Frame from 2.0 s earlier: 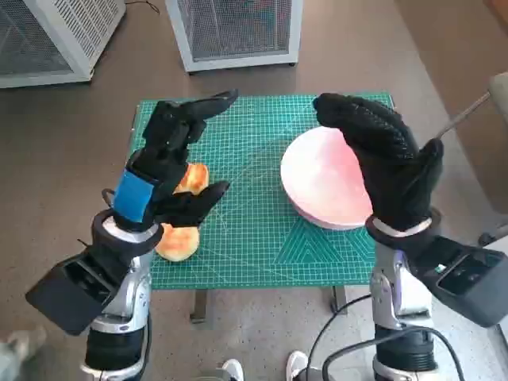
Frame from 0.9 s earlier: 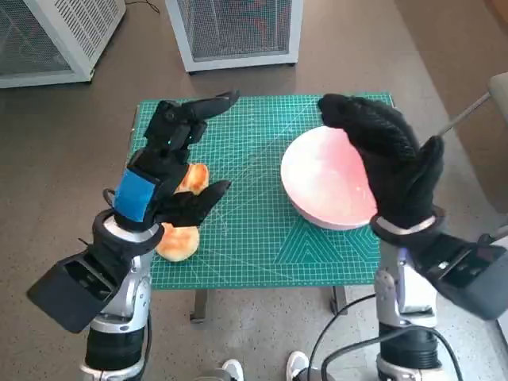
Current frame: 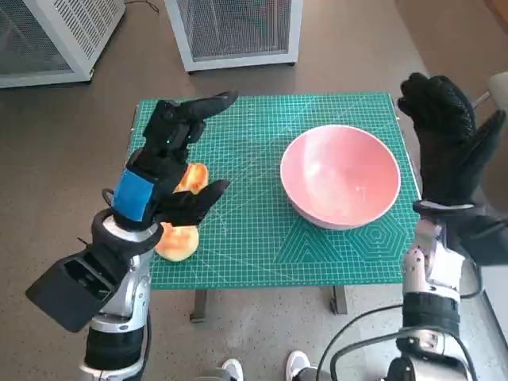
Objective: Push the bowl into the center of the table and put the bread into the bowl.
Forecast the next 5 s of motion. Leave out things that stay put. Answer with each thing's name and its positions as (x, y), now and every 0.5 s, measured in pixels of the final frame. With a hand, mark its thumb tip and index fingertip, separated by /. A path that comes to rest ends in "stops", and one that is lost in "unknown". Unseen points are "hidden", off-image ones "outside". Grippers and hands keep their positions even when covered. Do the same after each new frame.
pink bowl: (340, 177) (340, 177) (340, 177) (335, 178) (322, 180) (309, 181) (295, 185) (285, 189) (280, 190) stops
hand on the left: (228, 183)/(237, 94) (227, 183)/(236, 94) (226, 182)/(235, 94) (225, 182)/(233, 94) (222, 183)/(230, 95) (220, 183)/(228, 96) (213, 184)/(220, 97) (208, 186)/(214, 99) (202, 186)/(206, 98) (191, 178)/(191, 92) (181, 171)/(177, 86)
hand on the right: (502, 112)/(414, 75) (496, 111)/(429, 86) (479, 123)/(432, 108) (463, 133)/(421, 122) (446, 132)/(405, 123) (428, 131)/(389, 123) (409, 125)/(370, 119) (394, 122)/(355, 117) (395, 118)/(349, 109) (417, 106)/(351, 87) (439, 95)/(353, 66)

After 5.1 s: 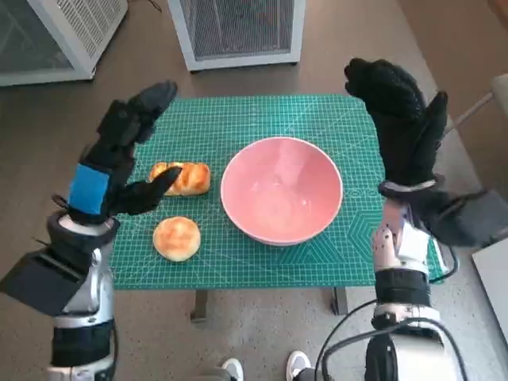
oblong ridged bread: (179, 179) (179, 179) (179, 179) (179, 179) (179, 179) hidden hidden hidden hidden (179, 148) (211, 146)
hand on the left: (179, 169)/(175, 85) (173, 157)/(162, 71) (183, 179)/(190, 102) (187, 196)/(196, 128) (188, 195)/(195, 137) (190, 196)/(194, 147) (190, 197)/(194, 156) (189, 196)/(196, 162) (184, 187)/(192, 153) (178, 163)/(194, 127) (200, 163)/(228, 125)
hand on the right: (444, 93)/(353, 61) (449, 134)/(338, 92) (456, 144)/(341, 98) (459, 146)/(343, 100) (460, 148)/(344, 102) (461, 149)/(345, 104) (462, 152)/(346, 106) (463, 154)/(346, 107) (464, 154)/(347, 108) stops

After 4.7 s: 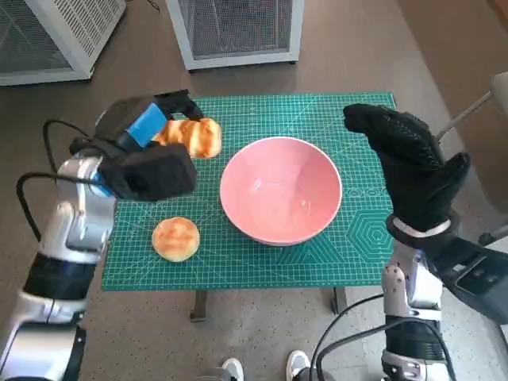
oblong ridged bread: (186, 138) (227, 152) (264, 181) (270, 180) (275, 178) (280, 187) (283, 196) stops
hand on the left: (178, 155)/(201, 117) (214, 168)/(247, 130) (245, 193)/(283, 160) (245, 204)/(287, 156) (245, 215)/(290, 151) (223, 219)/(263, 141) (183, 230)/(216, 143) (164, 246)/(198, 164) (158, 256)/(193, 181) (165, 260)/(195, 194) (177, 261)/(194, 206)

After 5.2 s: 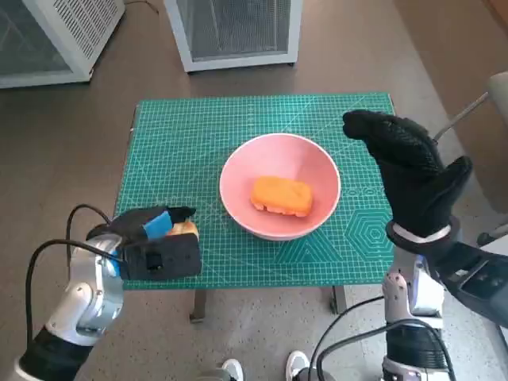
round bread bun: (175, 239) (175, 240) (167, 218) (166, 170) (223, 156) (278, 171) (277, 187) (275, 202) (274, 215) stops
hand on the left: (181, 260)/(195, 211) (179, 259)/(194, 221) (159, 240)/(189, 200) (158, 193)/(188, 146) (211, 177)/(248, 132) (262, 186)/(304, 149) (264, 190)/(303, 140) (266, 194)/(303, 130) (266, 195)/(295, 115) (259, 187)/(260, 76) (246, 181)/(241, 59)
hand on the right: (468, 159)/(346, 117) (468, 159)/(346, 117) (466, 160)/(344, 119) (464, 159)/(343, 119) (465, 160)/(342, 120) (469, 163)/(347, 122) (471, 163)/(349, 121) (474, 163)/(352, 120) (477, 160)/(355, 115) (483, 149)/(360, 95) (481, 144)/(355, 83)

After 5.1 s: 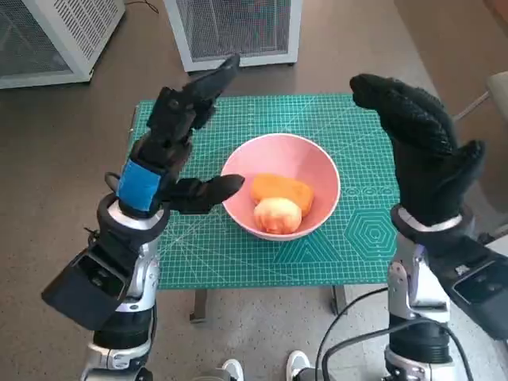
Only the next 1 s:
hand on the left: (243, 180)/(238, 56) (236, 178)/(231, 53) (232, 173)/(225, 54)
hand on the right: (480, 143)/(354, 81) (473, 137)/(347, 77) (471, 134)/(344, 75)

